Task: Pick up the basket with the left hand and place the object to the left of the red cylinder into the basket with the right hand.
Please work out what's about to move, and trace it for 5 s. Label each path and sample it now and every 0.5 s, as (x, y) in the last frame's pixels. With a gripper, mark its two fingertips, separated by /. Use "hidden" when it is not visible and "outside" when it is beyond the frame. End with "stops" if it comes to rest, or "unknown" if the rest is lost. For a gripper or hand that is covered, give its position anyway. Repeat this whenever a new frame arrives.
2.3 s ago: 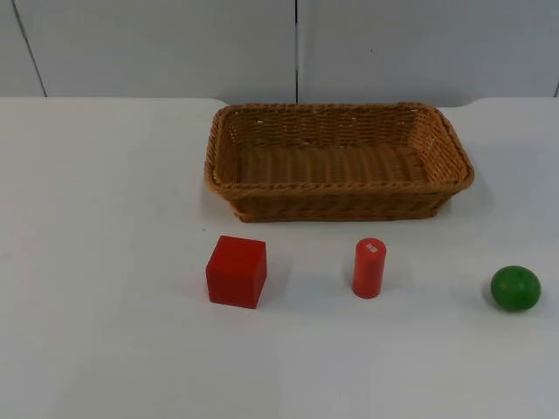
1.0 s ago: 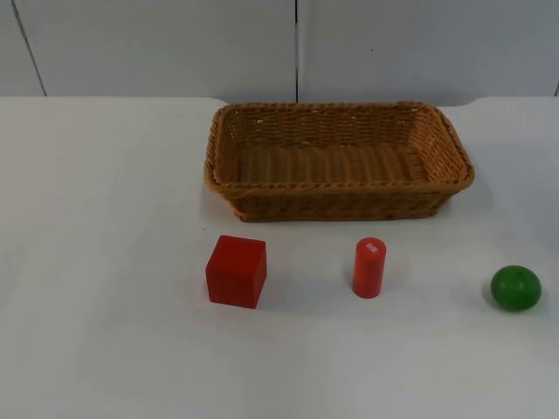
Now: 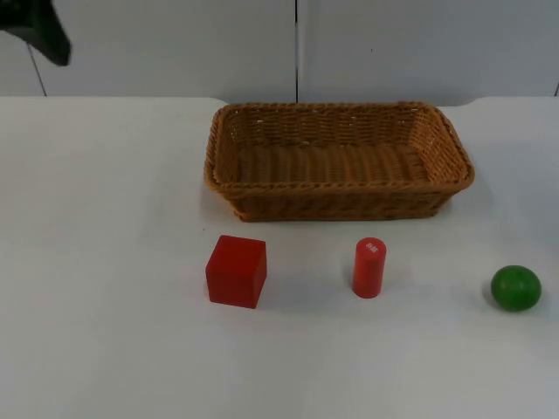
brown wicker basket: (339, 161) (339, 161) (339, 161) (339, 161) (355, 167) (365, 99) (300, 67) (175, 80) (75, 122) (48, 133) (43, 134)
left gripper: (0, 74)/(65, 63) (141, 104)/(227, 98) (187, 153)/(263, 145) (207, 173)/(257, 171) (229, 171)/(258, 173) (231, 102)/(256, 107) (169, 68)/(196, 73) (28, 95)/(54, 94) outside outside outside

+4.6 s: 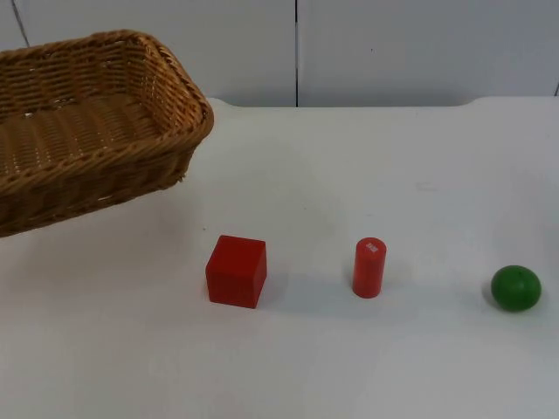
brown wicker basket: (45, 134) (42, 134) (41, 133) (39, 132) (38, 131) (38, 132) (39, 134) (38, 138) (38, 142) stops
right gripper: outside outside outside outside outside outside outside outside (258, 264)/(287, 188) (253, 274)/(279, 200) (246, 289)/(264, 221)

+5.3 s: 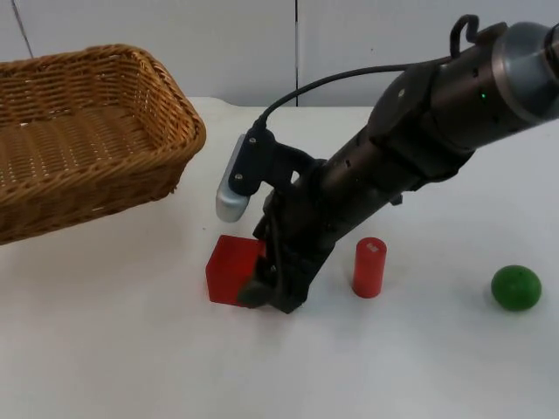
brown wicker basket: (38, 143) (38, 143) (38, 143) (38, 143) (39, 145) (40, 149) (42, 153) (46, 142) (75, 156) (126, 203) (156, 210)
red cube: (236, 271) (255, 249) (297, 157) (282, 39) (197, 24) (116, 85) (36, 146) (43, 133) (82, 145) (154, 191) (186, 203)
right gripper: (241, 299)/(256, 234) (262, 266)/(270, 223) (305, 173)/(313, 133) (325, 81)/(335, 46) outside outside (14, 152)/(17, 112) (0, 87)/(0, 42) outside outside outside

